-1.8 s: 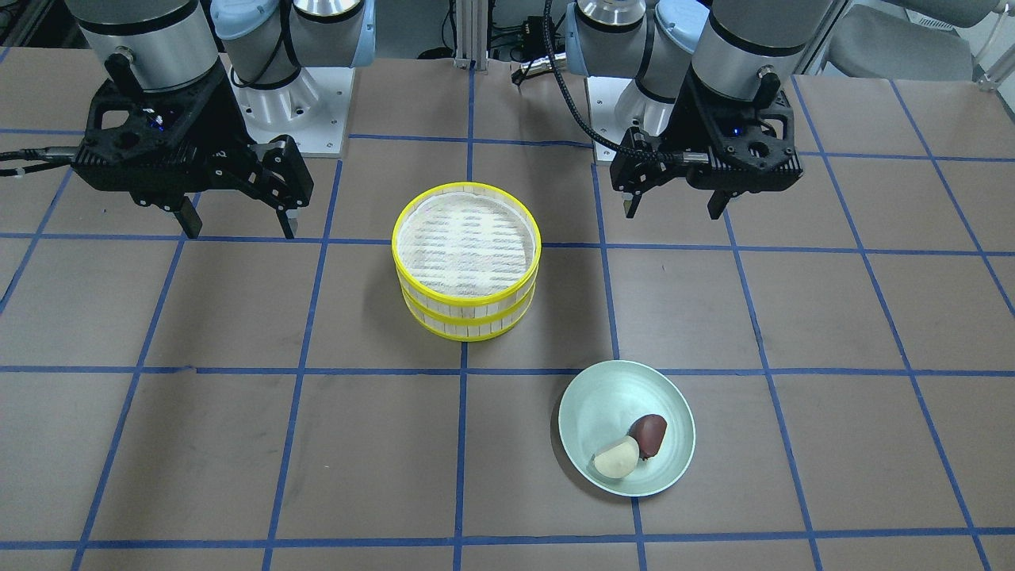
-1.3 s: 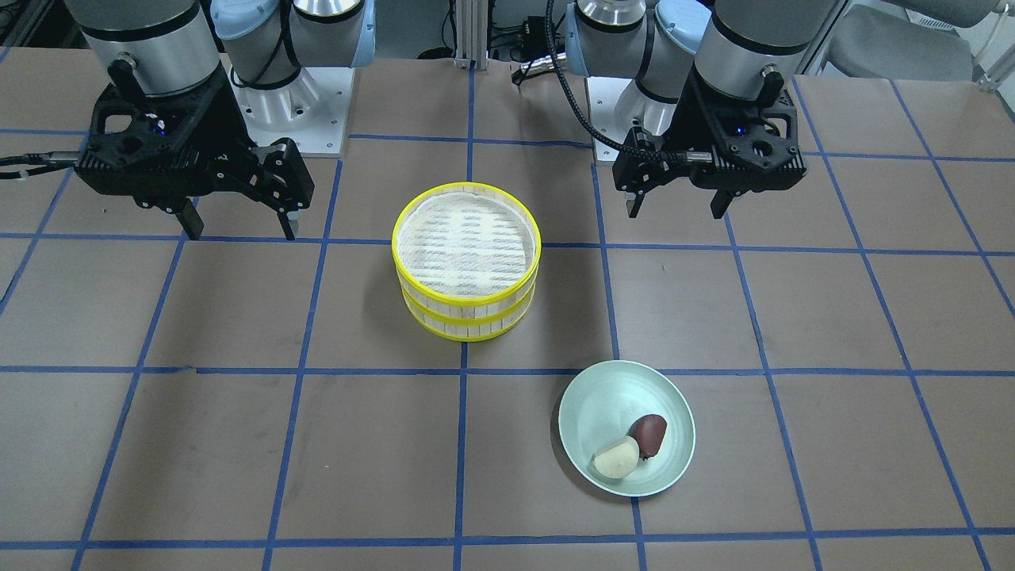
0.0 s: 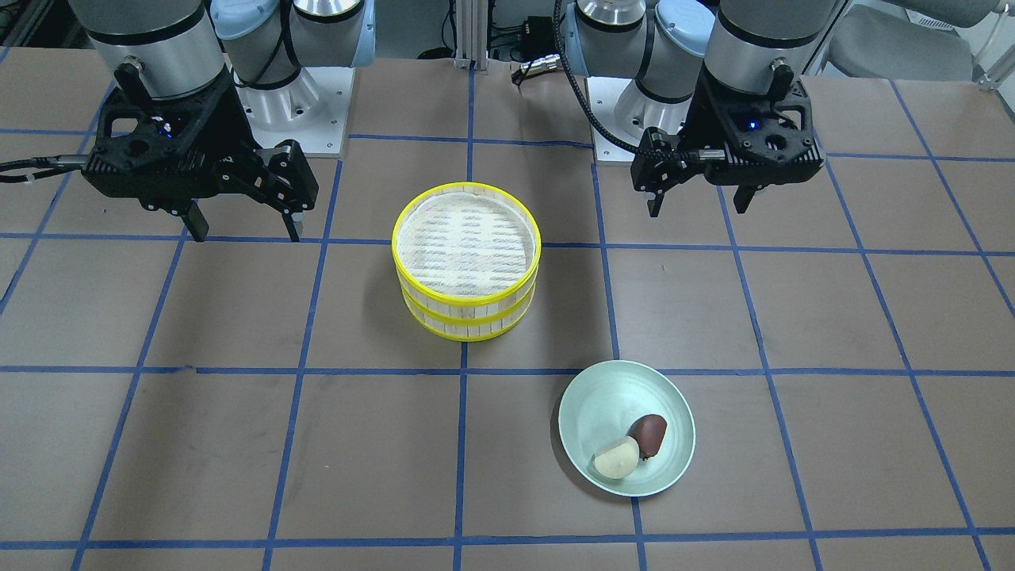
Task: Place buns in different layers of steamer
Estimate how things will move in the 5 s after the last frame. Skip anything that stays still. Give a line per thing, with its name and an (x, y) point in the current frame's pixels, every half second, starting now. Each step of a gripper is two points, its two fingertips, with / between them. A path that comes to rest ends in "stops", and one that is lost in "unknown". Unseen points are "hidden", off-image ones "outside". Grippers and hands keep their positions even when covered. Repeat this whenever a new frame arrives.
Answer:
yellow-rimmed steamer layer: (466, 252) (466, 252) (466, 252) (466, 252) (466, 252) (466, 252) (466, 252) (465, 253) (416, 280) (364, 280) (318, 266)
yellow-rimmed steamer layer: (466, 278) (466, 278) (466, 278) (466, 278) (466, 278) (466, 278) (466, 278) (466, 278) (452, 300) (447, 308) (447, 308)
white bun: (615, 458) (615, 458) (615, 458) (615, 458) (615, 458) (615, 458) (615, 458) (618, 463) (638, 464) (608, 434) (551, 388)
robot's left gripper: (734, 213)/(656, 217) (734, 269)/(657, 274) (725, 375)/(649, 376) (703, 446)/(630, 434) (674, 477)/(608, 452) (649, 472)/(590, 444) (645, 466)/(593, 442) (632, 465)/(617, 458) (653, 467)/(644, 463) (628, 430)/(622, 429) (557, 381)/(551, 381)
robot's right gripper: (294, 236)/(207, 235) (292, 228)/(205, 227) (298, 227)/(212, 226) (310, 233)/(228, 233) (381, 235)/(312, 234) (423, 244)/(364, 242) (422, 255)/(375, 254) (397, 261)/(391, 261) (342, 272)/(335, 272) (266, 269)/(259, 269) (234, 255)/(226, 255)

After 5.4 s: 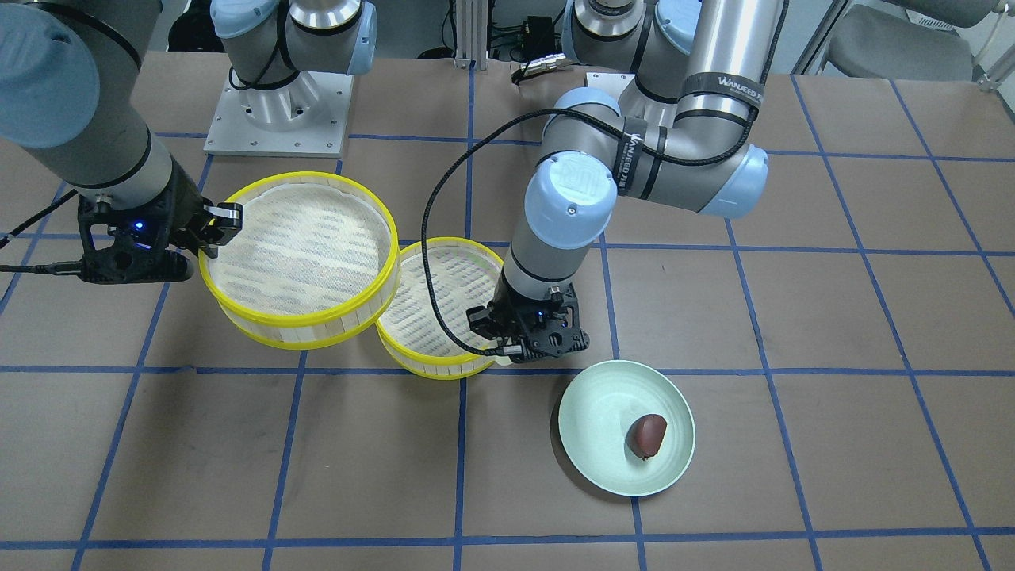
yellow-rimmed steamer layer: (300, 259) (292, 259) (284, 258) (282, 254) (294, 252) (314, 254) (394, 268) (449, 278) (445, 281) stops
white bun: (504, 352) hidden hidden hidden (450, 259) (458, 274) hidden hidden hidden hidden hidden
robot's left gripper: (504, 337)/(498, 338) (482, 295)/(476, 297) (509, 272)/(459, 288) (506, 262)/(450, 279) (525, 274)/(467, 289) (646, 341)/(584, 345) (712, 388)/(645, 380) (709, 421)/(645, 406) (697, 425)/(636, 408) (680, 448)/(621, 430) (663, 452)/(622, 439)
robot's right gripper: (210, 249)/(202, 250) (200, 249)/(192, 250) (195, 249)/(188, 250) (195, 246)/(187, 247) (210, 244)/(203, 244) (292, 252)/(285, 252) (373, 270)/(367, 270) (375, 274)/(370, 274) (364, 278)/(359, 278) stops

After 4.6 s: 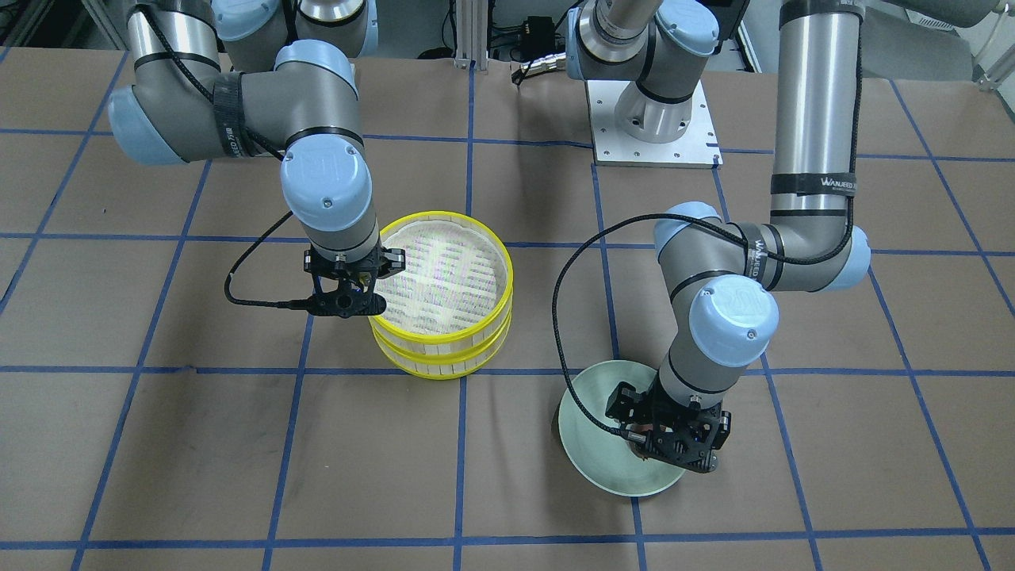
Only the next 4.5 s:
brown bun: (647, 435) hidden hidden hidden hidden hidden (460, 311) (409, 303) (396, 299) (396, 296)
robot's left gripper: (677, 451)/(618, 433) (660, 452)/(625, 441) (654, 446)/(642, 442) (652, 428)/(644, 426) (635, 394)/(627, 393) (529, 348)/(521, 348) (450, 292)/(442, 294) (451, 268)/(403, 276) (517, 297)/(456, 304) (668, 311)/(600, 308)
robot's right gripper: (366, 281)/(360, 281) (370, 280)/(357, 280) (367, 281)/(361, 281) (376, 281)/(356, 280) (388, 279)/(323, 277) (345, 240)/(261, 238) (294, 231)/(209, 231) (274, 214)/(188, 210) (274, 192)/(187, 188) (272, 177)/(185, 173)

